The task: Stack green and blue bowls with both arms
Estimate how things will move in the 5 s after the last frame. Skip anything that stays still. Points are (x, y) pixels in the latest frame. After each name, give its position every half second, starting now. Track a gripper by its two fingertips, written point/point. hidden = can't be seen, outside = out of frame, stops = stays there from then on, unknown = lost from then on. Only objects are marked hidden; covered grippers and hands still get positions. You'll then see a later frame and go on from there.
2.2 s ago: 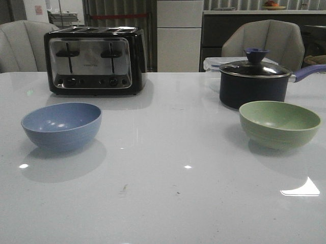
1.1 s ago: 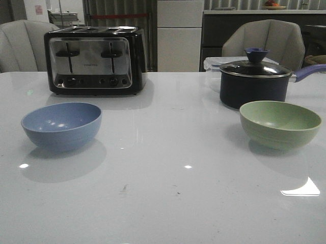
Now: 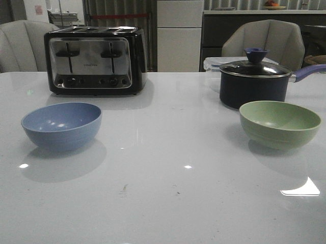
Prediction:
green bowl: (280, 125) (280, 125) (281, 125) (279, 125) (266, 119) (212, 115) (171, 162) (166, 163) stops
robot's right gripper: outside outside (324, 111)/outside (299, 130)/(323, 131) (303, 121)/(314, 121) (230, 104)/(239, 103) (193, 156)/(204, 153) (187, 108)/(209, 104) (271, 43)/(297, 39) outside outside

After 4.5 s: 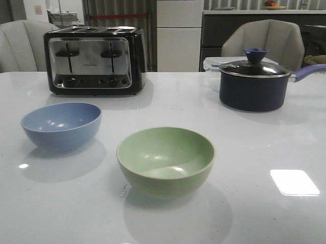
blue bowl: (62, 127) (62, 127) (62, 127) (62, 127) (65, 114) (113, 100) (155, 114) (166, 142) (167, 150) stops
robot's left gripper: outside outside outside/(12, 110) (25, 128)/(48, 127) (33, 128)/(39, 128) (79, 83)/(85, 83) (137, 111)/(144, 112) (135, 137)/(142, 138) (129, 137)/(148, 141) (74, 37)/(98, 41) outside

